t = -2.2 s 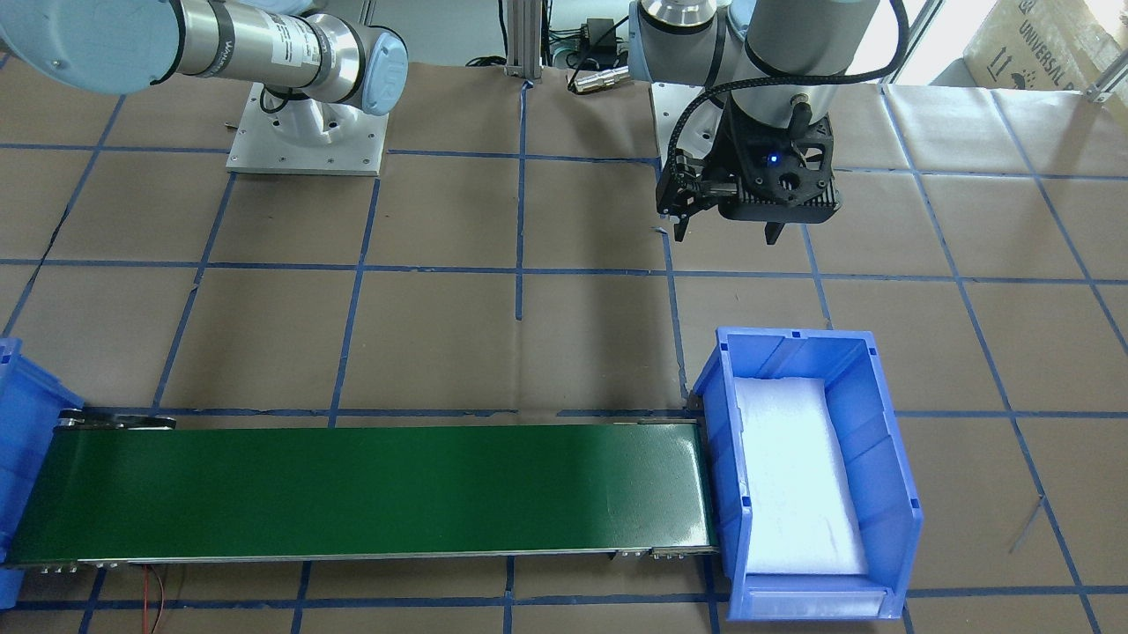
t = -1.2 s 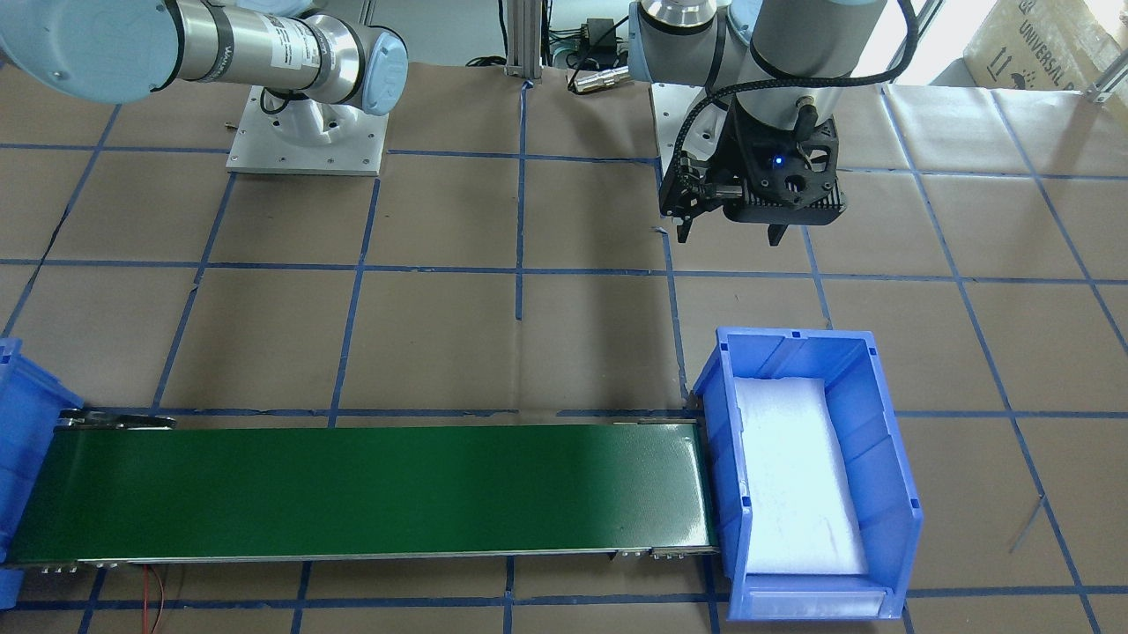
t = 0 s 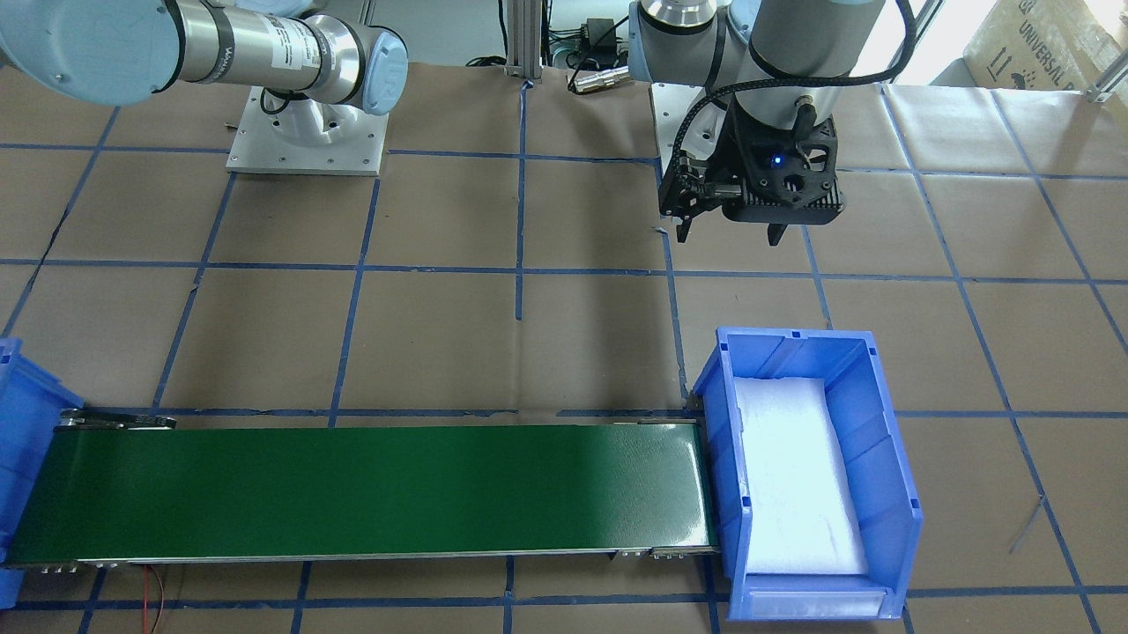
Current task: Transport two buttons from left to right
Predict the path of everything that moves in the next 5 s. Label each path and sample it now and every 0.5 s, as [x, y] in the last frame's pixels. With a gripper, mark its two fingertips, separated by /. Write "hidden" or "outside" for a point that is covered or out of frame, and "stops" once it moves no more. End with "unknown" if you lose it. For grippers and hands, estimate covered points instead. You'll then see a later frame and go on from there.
robot's right gripper: outside outside outside outside outside [33, 492]/outside [157, 421]/[51, 441] [300, 295]/[204, 308] [309, 273]/[211, 279] [311, 270]/[213, 269] [316, 271]/[220, 270]

